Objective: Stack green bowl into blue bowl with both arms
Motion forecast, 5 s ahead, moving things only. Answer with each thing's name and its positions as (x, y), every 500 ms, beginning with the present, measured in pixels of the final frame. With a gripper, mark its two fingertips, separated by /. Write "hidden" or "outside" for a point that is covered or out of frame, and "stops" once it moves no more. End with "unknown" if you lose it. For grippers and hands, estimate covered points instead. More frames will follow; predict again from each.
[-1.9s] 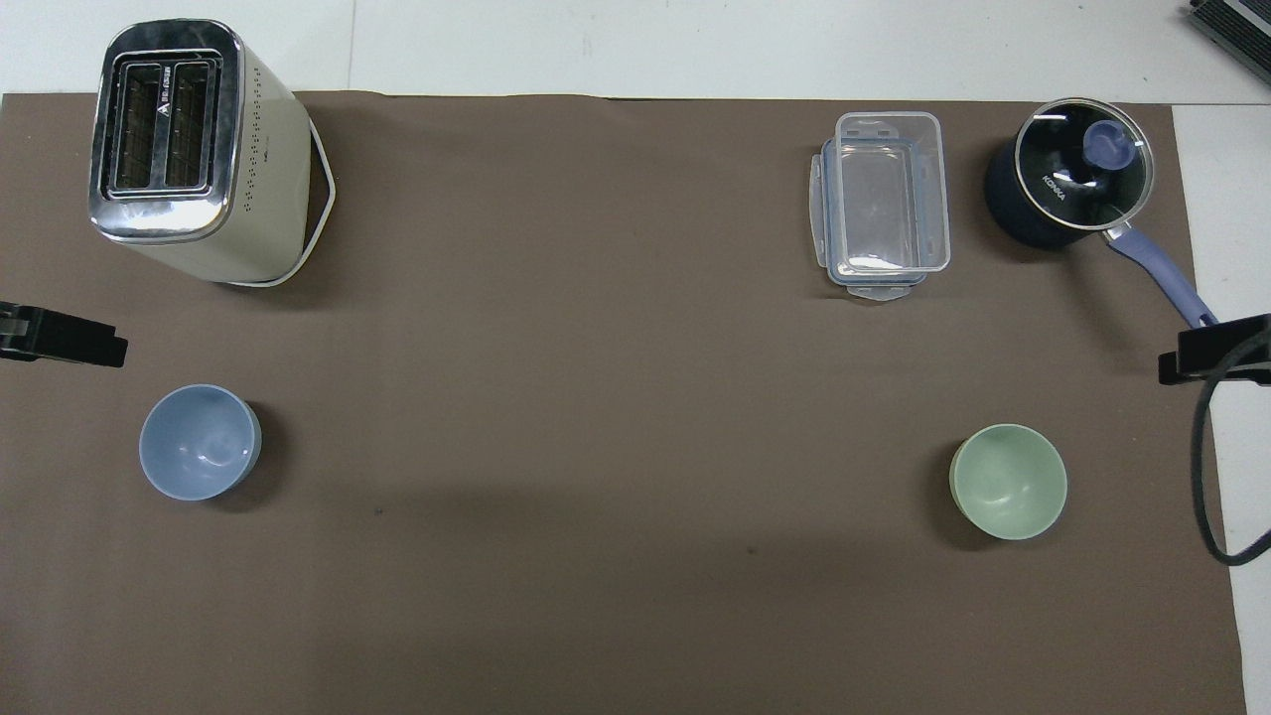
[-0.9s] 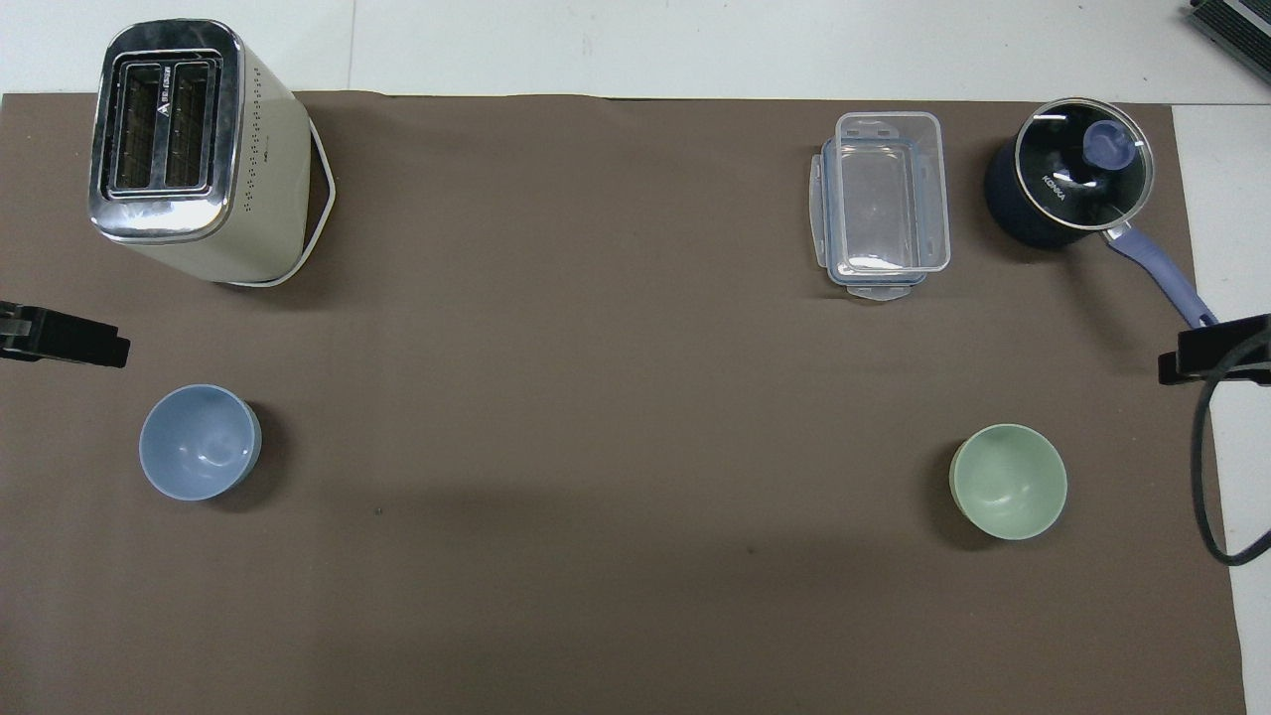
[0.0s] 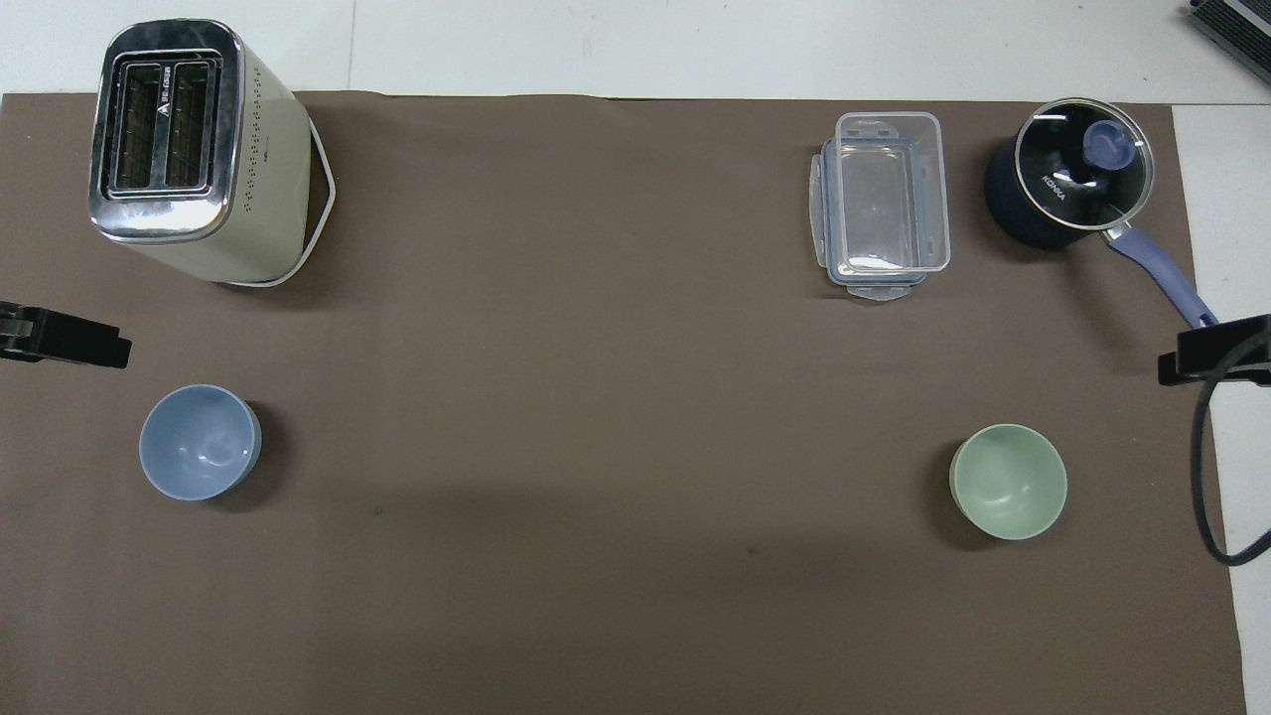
robot's left gripper: (117, 351)/(2, 338) (117, 351)/(2, 338) (117, 351)/(2, 338) (117, 351)/(2, 338) (118, 351)/(3, 338) (119, 351)/(3, 338) (114, 352)/(4, 342) (74, 370)/outside (104, 405)/(34, 384) (135, 414)/(77, 392) (178, 430)/(124, 411)

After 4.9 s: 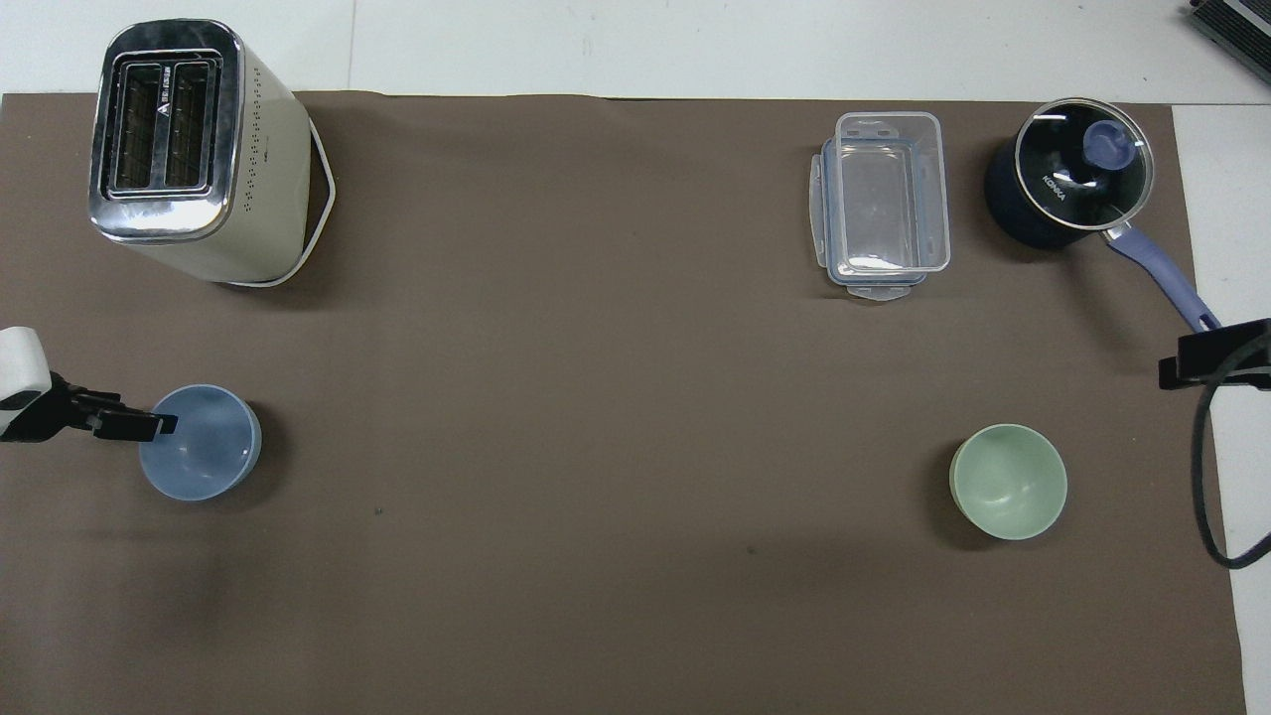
blue bowl: (201, 443) (201, 443) (206, 443) (276, 433) (440, 430) (577, 450) (603, 453) stops
robot's left gripper: (166, 421)/(111, 401) (172, 432)/(148, 423) (163, 432)/(160, 431) (224, 421)/(221, 420) (416, 417)/(412, 417) (529, 450)/(526, 450) (558, 452)/(555, 452) (567, 453)/(563, 453) (582, 451)/(535, 452) (491, 412)/(411, 401) (328, 349)/(232, 336)
robot's right gripper: outside/(1174, 377) outside/(1174, 377) outside/(1176, 378) outside/(1174, 379) outside/(1173, 380) outside/(1173, 380) outside/(1173, 381) outside/(1174, 383) outside/(1163, 405) (1165, 420)/(1081, 429) (1097, 453)/(1027, 472)

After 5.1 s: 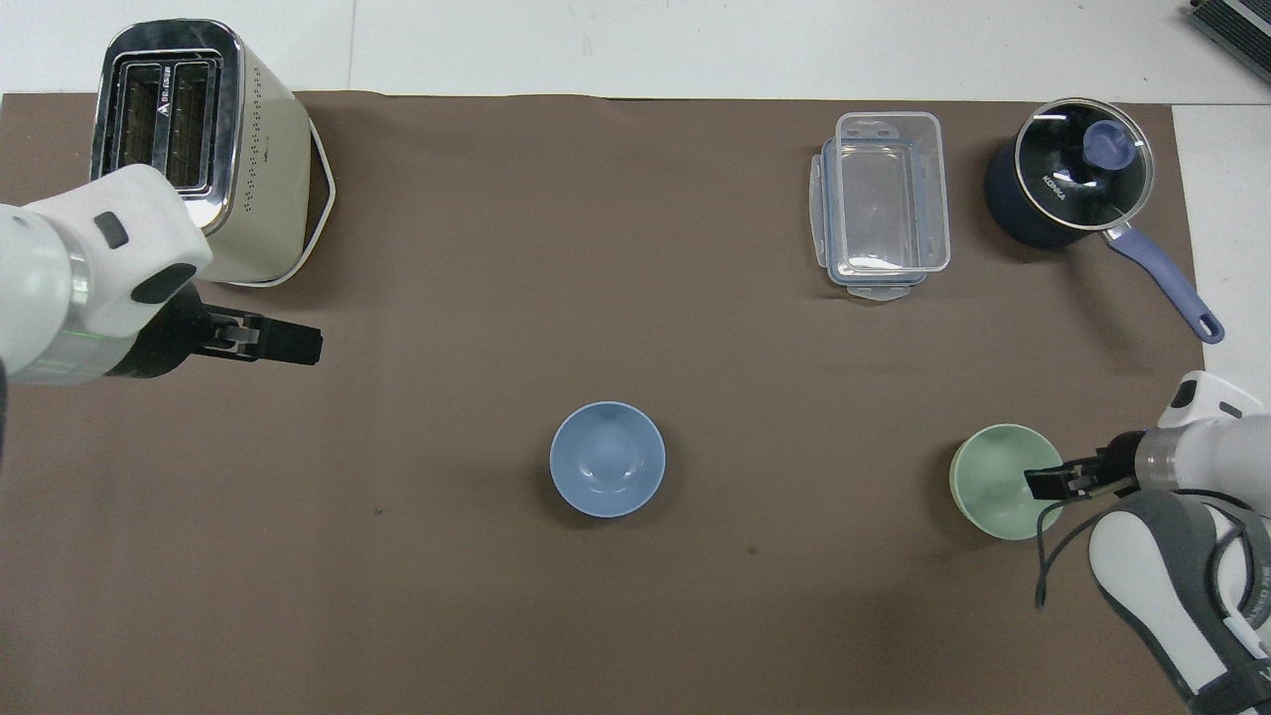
green bowl: (1009, 481) (1009, 481) (1013, 498) (1033, 481) (983, 453) (839, 468) (710, 488) (630, 494) (611, 486) (608, 477) (608, 474)
robot's left gripper: (309, 344)/(211, 331) (198, 332)/(84, 311) (174, 319)/(61, 299) (173, 333)/(62, 315) (171, 335)/(60, 317) (170, 335)/(59, 318) (170, 348)/(60, 331) (164, 347)/(53, 331) (167, 356)/(57, 340) stops
robot's right gripper: (1102, 457)/(1033, 477) (1100, 474)/(1038, 493) (1067, 484)/(1057, 487) (1088, 470)/(1085, 471) (1056, 441)/(1052, 442) (921, 453)/(917, 454) (773, 498)/(769, 498) (703, 486)/(699, 487) (673, 480)/(669, 480) (671, 473)/(667, 473) (660, 473)/(656, 473)

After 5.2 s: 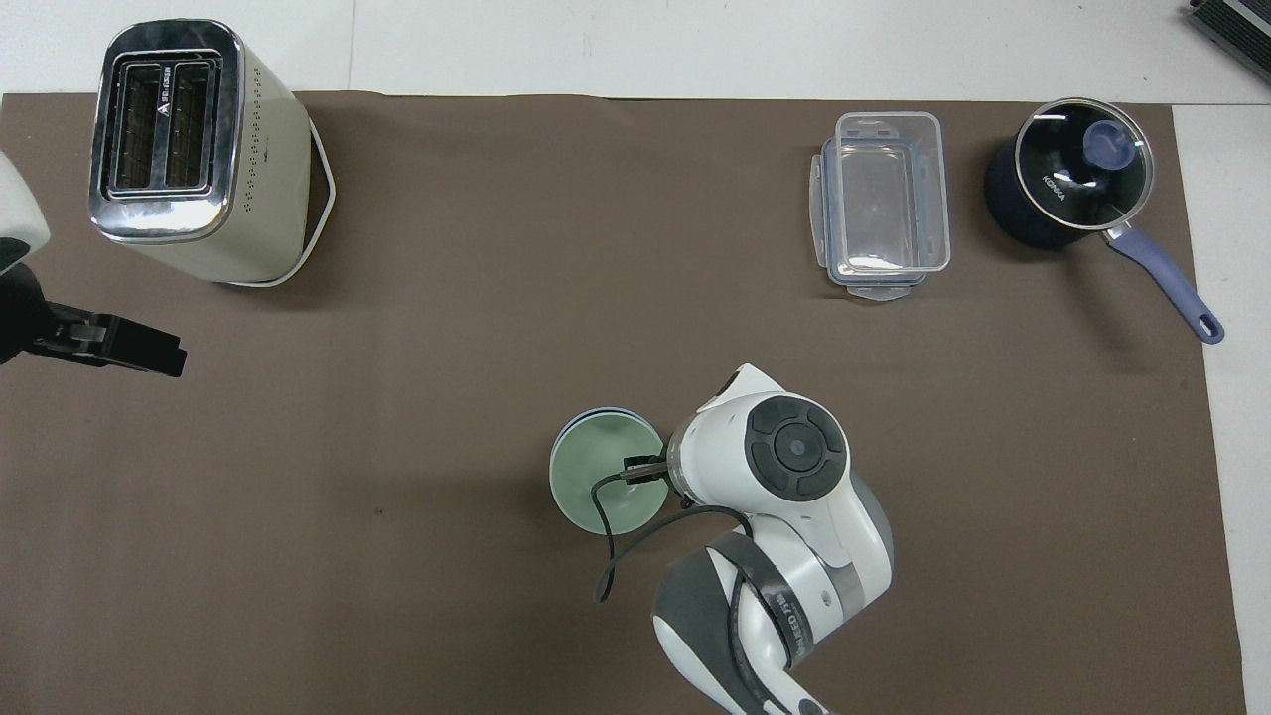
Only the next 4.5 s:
robot's right gripper: (667, 467)/(664, 468) (672, 460)/(668, 461) (677, 463)/(648, 467) (796, 403)/(712, 404) (945, 376)/(843, 366) (1054, 359)/(939, 336) outside/(1154, 326) outside/(1183, 356) outside/(1165, 359) (1247, 385)/(1129, 358)

